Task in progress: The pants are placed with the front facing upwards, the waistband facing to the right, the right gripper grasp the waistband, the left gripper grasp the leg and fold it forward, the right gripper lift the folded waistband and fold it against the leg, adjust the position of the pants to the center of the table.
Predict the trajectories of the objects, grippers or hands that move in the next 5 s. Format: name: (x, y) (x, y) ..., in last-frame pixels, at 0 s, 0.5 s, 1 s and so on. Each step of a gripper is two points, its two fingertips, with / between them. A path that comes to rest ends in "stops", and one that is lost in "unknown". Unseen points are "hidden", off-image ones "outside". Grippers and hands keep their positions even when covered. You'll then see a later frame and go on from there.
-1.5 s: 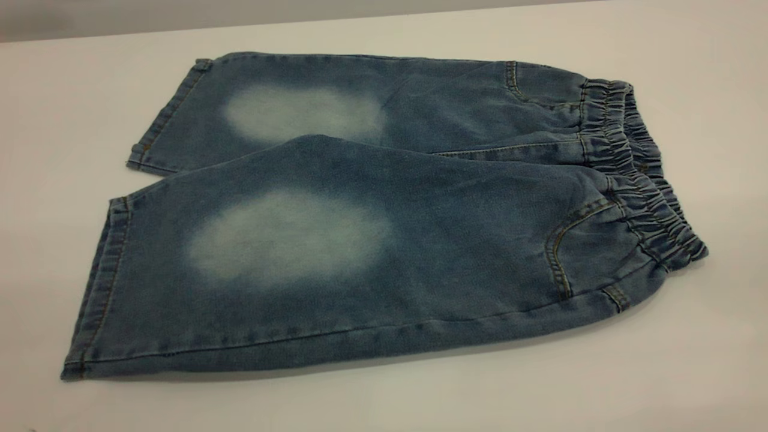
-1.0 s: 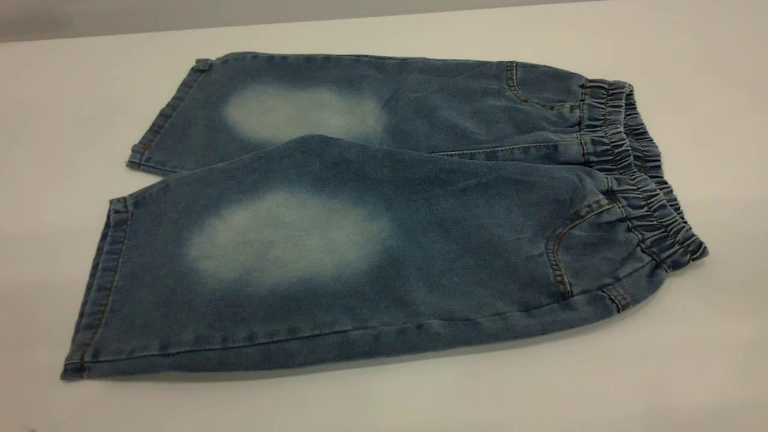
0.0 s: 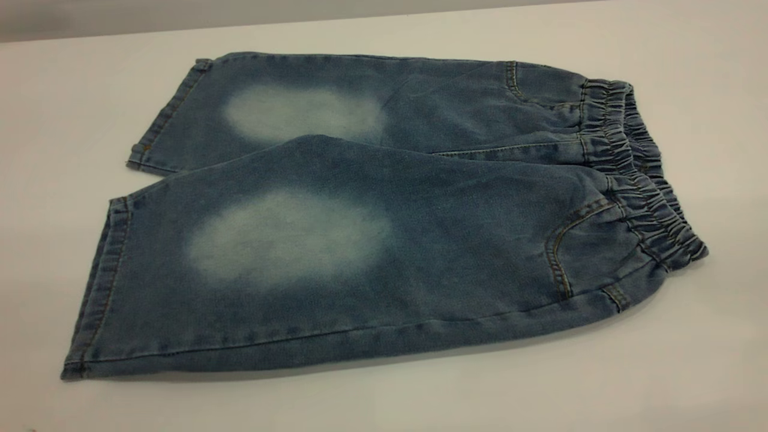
left gripper: outside outside outside outside (82, 203)/(66, 188) (91, 229)/(74, 212) (103, 223)/(87, 206) (104, 222)/(88, 205) (107, 223)/(90, 206) (100, 244)/(85, 223) (71, 302)/(60, 266)
right gripper: outside outside outside outside (673, 228)/(743, 254) (641, 226)/(699, 264) (681, 215)/(729, 258) (677, 234)/(723, 280) (648, 221)/(682, 267) (644, 242)/(667, 267) (648, 238)/(666, 258)

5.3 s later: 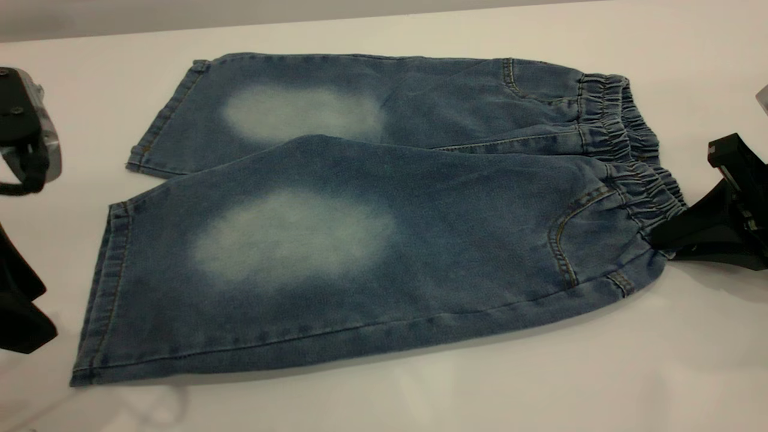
blue denim pants: (368, 211) (368, 211) (368, 212) (367, 214) (366, 215) (374, 219) (385, 205) (392, 170) (395, 117) (403, 109) (404, 108)
left gripper: (55, 334)/(46, 290) (64, 364)/(61, 319) (78, 375)/(77, 336) (96, 371)/(94, 344) (114, 368)/(112, 351) (115, 345)/(114, 333) (118, 226)/(117, 216) (122, 144)/(120, 134) (120, 5)/(118, 0) (152, 8)/(149, 2) (164, 10)/(161, 2)
right gripper: (650, 236)/(666, 253) (650, 236)/(666, 253) (648, 235)/(664, 252) (644, 232)/(660, 249) (639, 229)/(657, 247) (647, 243)/(664, 261) (659, 227)/(676, 248) (665, 185)/(682, 207) (666, 108)/(681, 131) (674, 95)/(689, 117) (679, 98)/(693, 120)

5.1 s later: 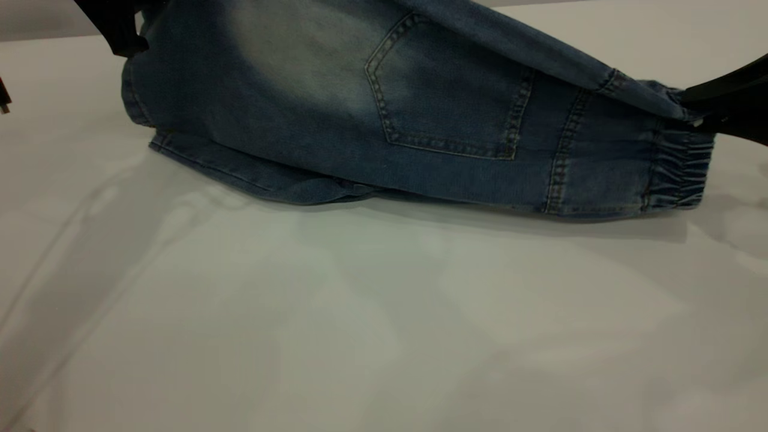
blue denim pants: (404, 108) (392, 113) (394, 114) (398, 119) (400, 123) stops
left gripper: (164, 10)/(161, 2) (178, 42)/(176, 33) (192, 52)/(192, 36) (190, 56)/(199, 19) (197, 51)/(214, 9) (212, 78)/(229, 45) (234, 85)/(249, 54) (258, 79)/(271, 45) (265, 77)/(277, 42) stops
right gripper: (680, 98)/(694, 121) (679, 77)/(696, 140) (677, 74)/(695, 140) (677, 74)/(695, 140) (678, 79)/(696, 144) (670, 68)/(689, 134) (646, 67)/(673, 137) (618, 73)/(656, 148) (610, 87)/(654, 160) (605, 92)/(648, 164) (606, 107)/(648, 175)

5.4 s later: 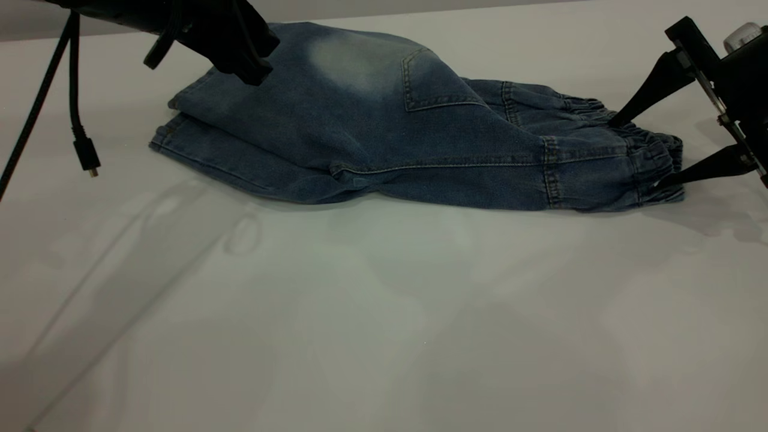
blue denim pants: (401, 127) (401, 126) (402, 122) (418, 118) (430, 115) (430, 115) (430, 115) (432, 119) (435, 124) (424, 130) (414, 136)
left gripper: (265, 78)/(277, 43) (264, 81)/(276, 48) (290, 133)/(308, 104) (355, 194)/(372, 161) (394, 232)/(409, 196) (350, 198)/(364, 164) (306, 165)/(319, 131) (332, 187)/(345, 149) (368, 216)/(382, 174) outside outside
right gripper: (610, 125)/(653, 186) (625, 145)/(644, 181) (637, 136)/(648, 154) outside outside outside outside outside outside outside outside

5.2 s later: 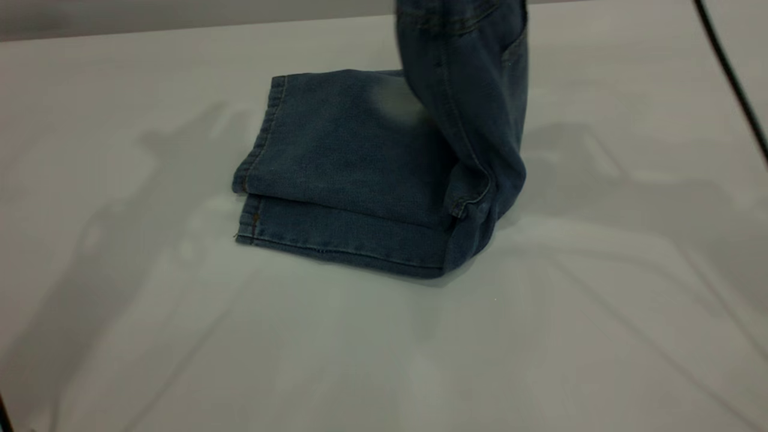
blue denim pants: (410, 138) (394, 148) (386, 155) (376, 168) (374, 172) (374, 172) (375, 173) (376, 176) (387, 190) (398, 206) (398, 206)
right gripper: outside (283, 40)/(296, 58) (272, 53)/(288, 71) (237, 28)/(295, 68) (272, 47)/(340, 86) (325, 81)/(393, 112) (359, 118)/(428, 141) (365, 160)/(435, 174) (381, 169)/(452, 170) (398, 169)/(470, 156) outside

